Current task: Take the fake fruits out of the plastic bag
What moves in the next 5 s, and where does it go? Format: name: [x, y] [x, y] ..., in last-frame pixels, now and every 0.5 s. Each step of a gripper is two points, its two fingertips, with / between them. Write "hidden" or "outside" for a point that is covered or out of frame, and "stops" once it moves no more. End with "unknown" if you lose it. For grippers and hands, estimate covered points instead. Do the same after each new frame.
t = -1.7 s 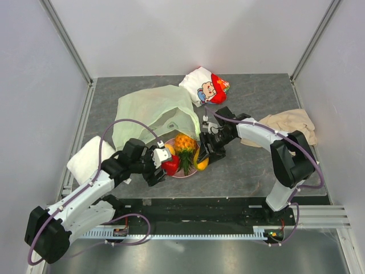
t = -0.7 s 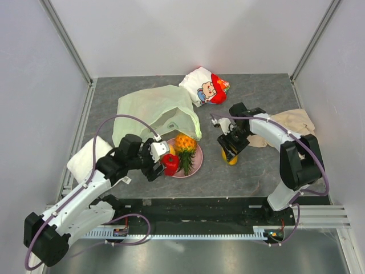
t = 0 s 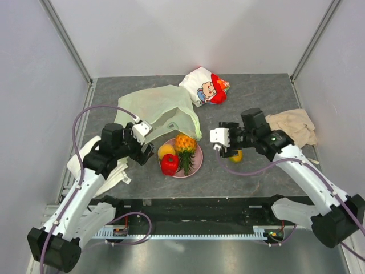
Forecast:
red bell pepper: [170, 164] [170, 164] [170, 164] [170, 164] [169, 171] [166, 180] [164, 189] [162, 196] stops
toy pineapple: [185, 151] [185, 151] [185, 150] [185, 149] [185, 148] [185, 148] [185, 148] [185, 150] [192, 156] [196, 159] [195, 159]
toy orange: [167, 152] [167, 152] [166, 152] [166, 152] [167, 156] [168, 158] [168, 159] [169, 160] hidden hidden [167, 154]
robot's left gripper: [140, 139]/[153, 152] [137, 137]/[150, 149] [137, 138]/[150, 150] [137, 139]/[151, 151] [140, 143]/[152, 155] [144, 150]/[155, 162] [144, 149]/[155, 162] [151, 144]/[161, 159] [178, 145]/[179, 166] [202, 151]/[195, 165] [206, 164]/[195, 173]
robot's right gripper: [220, 149]/[219, 132] [191, 165]/[188, 156] [190, 163]/[188, 157] [189, 156]/[189, 156] [189, 149]/[189, 149] [189, 134]/[189, 134] [185, 130]/[185, 130] [182, 132]/[183, 130] [182, 124]/[184, 121] [207, 101]/[212, 96] [224, 105]/[230, 101]

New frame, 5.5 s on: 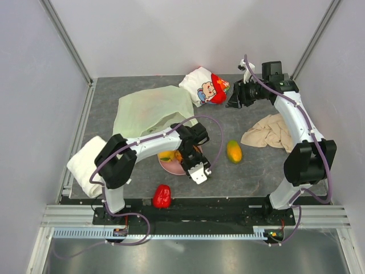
pale green plastic bag: [156, 115] [156, 114] [157, 115] [155, 116] [158, 115] [161, 115] [164, 114] [163, 114] [161, 114] stops
toy pineapple: [190, 159] [195, 147] [191, 131] [191, 133] [192, 134] [193, 134] [194, 135] [190, 136] [185, 137] [181, 138] [182, 139]
robot's left gripper: [203, 169]/[194, 175] [212, 155]/[212, 155] [202, 120]/[202, 120] [202, 121]/[202, 121] [203, 124]/[203, 124] [201, 115]/[206, 126] [180, 115]/[187, 128] [159, 120]/[168, 130] [152, 125]/[162, 137] [148, 150]/[153, 166] [159, 174]/[155, 194]
robot's right gripper: [226, 106]/[232, 102] [229, 124]/[237, 122] [230, 129]/[238, 127] [214, 114]/[220, 116] [204, 115]/[207, 116] [201, 110]/[201, 110] [190, 111]/[190, 111] [180, 117]/[180, 117] [176, 116]/[176, 116] [173, 122]/[173, 122] [174, 124]/[174, 124]

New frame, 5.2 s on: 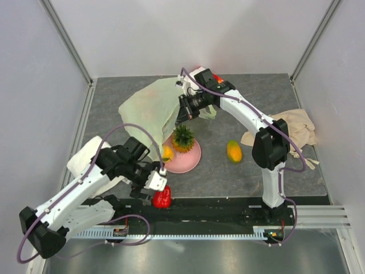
red bell pepper: [162, 196] [162, 196] [164, 191] [165, 185] [180, 168] [187, 161] [181, 160] [179, 160] stops
robot's left gripper: [160, 178]/[152, 198] [165, 186]/[148, 200] [168, 197]/[149, 206] [175, 191]/[161, 198] [185, 181]/[176, 187] [195, 169]/[187, 175] [190, 170]/[181, 176] [186, 169]/[178, 175] [189, 165]/[178, 174] [189, 161]/[176, 176] [177, 101]/[183, 115]

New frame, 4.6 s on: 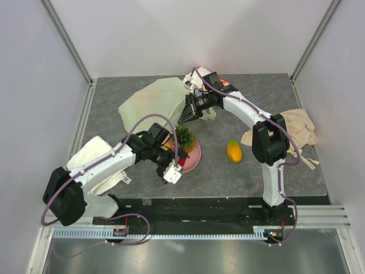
yellow-green mango: [234, 151] [234, 151] [234, 151] [234, 151] [234, 151] [234, 151] [234, 151] [233, 148] [220, 149] [203, 153] [196, 158]
robot's left gripper: [189, 158]/[177, 175] [173, 100]/[181, 114] [172, 121]/[180, 132] [177, 134]/[177, 134] [178, 133]/[178, 133] [176, 132]/[176, 132] stops
robot's right gripper: [178, 123]/[178, 123] [181, 122]/[181, 122] [182, 123]/[182, 123] [181, 123]/[183, 124] [202, 109]/[213, 111] [228, 137]/[241, 132] [230, 150]/[243, 146] [233, 152]/[238, 150] [226, 157]/[225, 146] [211, 155]/[204, 148] [203, 159]/[195, 154]

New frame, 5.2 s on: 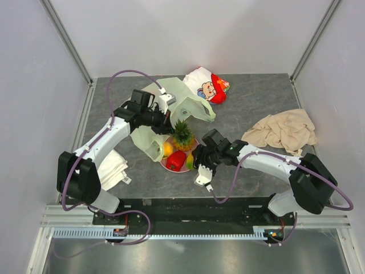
pale green plastic bag: [165, 114] [165, 114] [165, 114] [165, 113] [165, 113] [164, 111] [169, 105] [189, 91] [191, 95] stops
red-orange fruit: hidden hidden hidden hidden hidden hidden hidden [171, 97] [172, 103] [173, 109] [173, 108]
robot's left gripper: [174, 132]/[174, 132] [175, 132]/[175, 132] [172, 127]/[180, 134] [155, 122]/[165, 135] [158, 147]/[167, 159] [160, 151]/[163, 155] [150, 115]/[150, 115] [151, 85]/[151, 85] [156, 98]/[156, 98] stops
robot's right gripper: [201, 159]/[192, 154] [203, 159]/[188, 151] [209, 151]/[196, 140] [208, 93]/[216, 76] [200, 103]/[211, 97] [199, 108]/[207, 103] [198, 89]/[198, 89] [226, 74]/[226, 74] [223, 69]/[235, 63] [189, 95]/[192, 89] [183, 113]/[189, 107]

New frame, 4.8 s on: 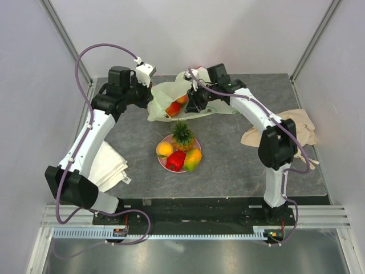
pale green plastic bag: [192, 96] [192, 94] [193, 92] [193, 91] [206, 100] [218, 107] [221, 104] [218, 103] [216, 102] [228, 107] [240, 111]
white and red cartoon cloth: [205, 87] hidden hidden hidden hidden [212, 86] stops
robot's left gripper: [153, 98]/[153, 98] [155, 103]/[155, 103] [155, 108]/[155, 108] [156, 109]/[156, 109] [156, 110]/[156, 110] [165, 93]/[173, 101] [206, 110]/[211, 129] [244, 114]/[247, 137] [246, 112]/[246, 124] [243, 107]/[243, 107] [231, 111]/[231, 111]
robot's right gripper: [185, 111]/[187, 107] [179, 106]/[188, 99] [172, 103]/[184, 96] [177, 104]/[185, 99] [205, 106]/[212, 104] [224, 109]/[234, 106] [201, 97]/[208, 99] [203, 93]/[209, 98] [205, 91]/[210, 97] [229, 93]/[237, 99] [272, 100]/[285, 106]

